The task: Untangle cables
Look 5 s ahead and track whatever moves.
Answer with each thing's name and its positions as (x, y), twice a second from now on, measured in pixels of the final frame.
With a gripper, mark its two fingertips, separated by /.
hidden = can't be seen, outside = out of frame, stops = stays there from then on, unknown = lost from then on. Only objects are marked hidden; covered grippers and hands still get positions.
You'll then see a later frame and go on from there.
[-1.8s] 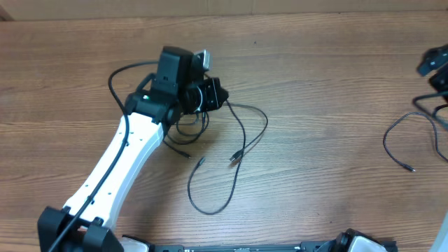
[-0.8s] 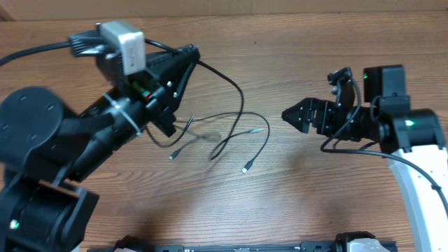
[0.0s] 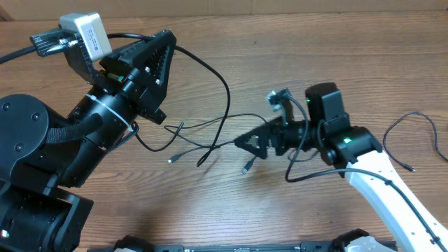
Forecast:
long black cable: (184, 107) (184, 109) (186, 111) (188, 114) (173, 119) (155, 127) (153, 143) (151, 160) (156, 161) (162, 160) (165, 160)
short black USB cable: (217, 139) (217, 141) (218, 141) (225, 130) (239, 122) (246, 132) (247, 135) (248, 138) (259, 121) (271, 100) (323, 78)
robot's left gripper: (171, 36)/(171, 36) (175, 40)/(175, 40) (184, 50)/(184, 50) (188, 61)/(188, 61) (181, 62)/(181, 62) (125, 46)/(125, 46) (142, 63)/(142, 63) (142, 105)/(142, 105) (166, 107)/(166, 107) (171, 108)/(172, 108) (171, 109)/(171, 109)
robot's right gripper: (237, 142)/(253, 130) (190, 172)/(204, 152) (185, 158)/(198, 147) (206, 127)/(206, 127) (277, 114)/(277, 114) (268, 124)/(294, 138) (280, 135)/(283, 137) (269, 123)/(285, 127) (261, 129)/(279, 126) (271, 106)/(271, 106) outside

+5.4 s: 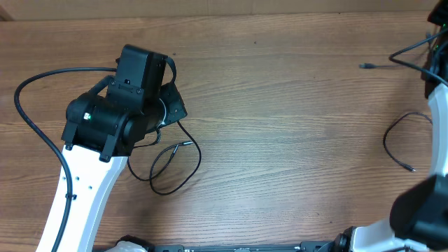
long black cable: (165, 160) (165, 160) (198, 128) (231, 95) (234, 86) (234, 86) (234, 85) (232, 82) stops
short black USB cable: (413, 59) (391, 61) (384, 62) (377, 63) stops
robot's left gripper: (172, 106)/(172, 106) (172, 104)/(173, 104) (207, 49)/(208, 48) (229, 111)/(262, 100) (172, 111)/(212, 100) (126, 127)/(171, 112) stops
robot's right gripper: outside (398, 45)/(413, 52) (400, 40)/(434, 59) (386, 50)/(412, 78) (311, 89)/(338, 110) (243, 115)/(267, 135) (222, 110)/(244, 130) (241, 110)/(247, 113) (273, 109)/(273, 109) (226, 74)/(252, 84) (222, 81)/(245, 88)

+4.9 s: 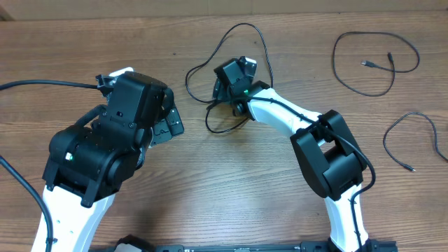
long black cable: (232, 80) (231, 82) (229, 92) (237, 99) (269, 95) (301, 91) (313, 90) (306, 90) (301, 93) stops
robot's right gripper: (221, 84)/(244, 91) (225, 91)/(242, 94) (229, 119)/(238, 120) (223, 121)/(236, 122) (227, 122)/(227, 122) (315, 109)/(315, 109) (324, 108)/(324, 108) (286, 81)/(286, 81) (280, 78)/(310, 83) (306, 82)/(343, 87) (347, 148)/(392, 149)

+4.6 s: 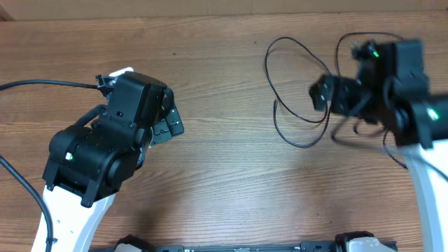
robot's right gripper: (313, 93)/(352, 98) (355, 170)/(401, 169) (360, 209)/(406, 206) (366, 200)/(414, 199) (357, 182)/(406, 178) (337, 143)/(380, 134) (327, 138)/(366, 130) (327, 139)/(364, 135) (326, 141)/(361, 138) stops

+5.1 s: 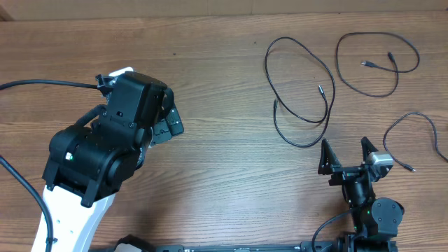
robot's left gripper: (125, 126)/(169, 111) (100, 136)/(145, 116) (63, 204)/(99, 183) (99, 171)/(129, 165) (122, 143)/(153, 139) (126, 146)/(162, 145) (130, 147)/(167, 148) stops

